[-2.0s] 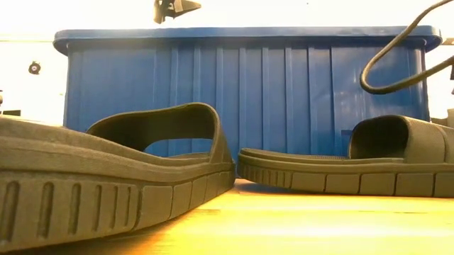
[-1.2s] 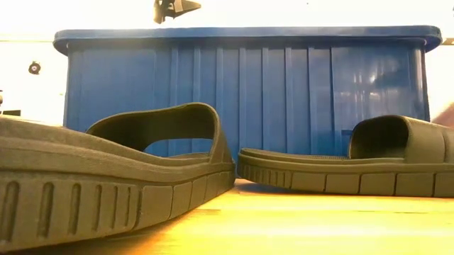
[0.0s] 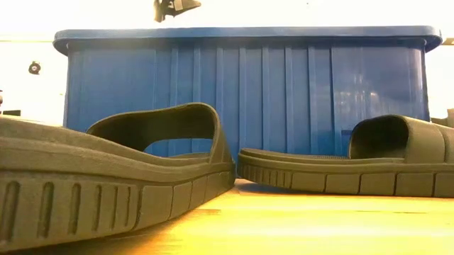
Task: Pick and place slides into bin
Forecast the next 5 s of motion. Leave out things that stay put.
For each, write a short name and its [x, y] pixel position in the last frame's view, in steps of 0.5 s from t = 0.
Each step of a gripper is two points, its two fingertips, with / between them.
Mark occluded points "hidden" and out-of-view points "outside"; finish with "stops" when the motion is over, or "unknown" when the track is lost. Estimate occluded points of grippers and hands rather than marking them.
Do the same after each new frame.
pink slide sandal: hidden [332, 1] [330, 7] [319, 14] [313, 35] hidden hidden hidden hidden hidden hidden
right gripper: outside outside outside outside outside outside outside [313, 93]/[335, 93] [317, 103]/[335, 103] stops

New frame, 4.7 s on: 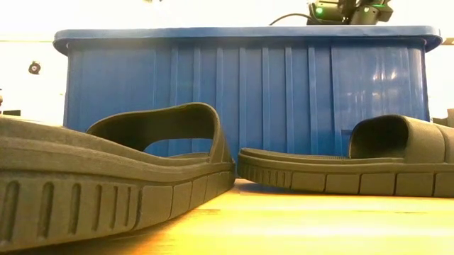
right gripper: [318, 103]/[332, 103] [316, 100]/[335, 100] [308, 72]/[327, 74] outside outside outside outside outside outside outside outside

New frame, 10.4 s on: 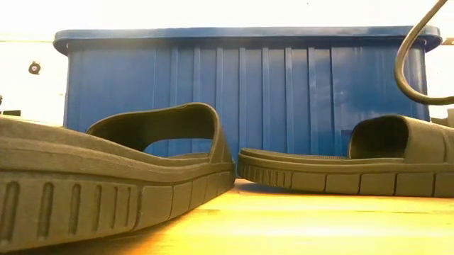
right gripper: outside outside outside outside outside [281, 19]/[285, 21] [260, 83]/[264, 84] [262, 118]/[266, 119] [272, 136]/[277, 137] [278, 141]/[287, 141] [270, 135]/[283, 135]

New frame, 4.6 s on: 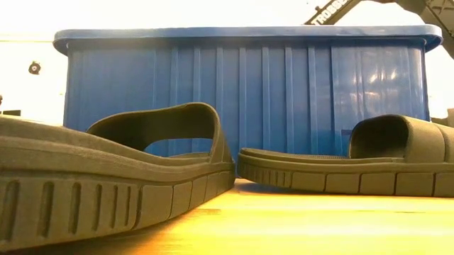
left gripper: outside outside outside outside outside outside outside outside outside [161, 27]/[156, 35] [117, 49]/[118, 55]
right gripper: [279, 142]/[289, 142] [268, 133]/[281, 133] [262, 106]/[276, 106] outside outside outside outside outside outside outside outside

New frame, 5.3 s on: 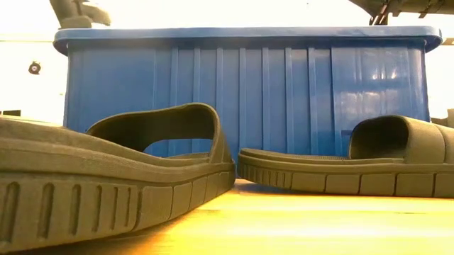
black slide sandal: hidden hidden hidden hidden hidden hidden hidden hidden [71, 80] [105, 48] [158, 44]
left gripper: [91, 62]/[95, 67] [67, 90]/[75, 94] [56, 117]/[68, 119] [65, 138]/[80, 137] [76, 150]/[90, 148] [81, 155]/[89, 153] [77, 152]/[82, 151] [70, 127]/[74, 127] [74, 77]/[78, 77] [105, 45]/[109, 45] [159, 39]/[163, 41]

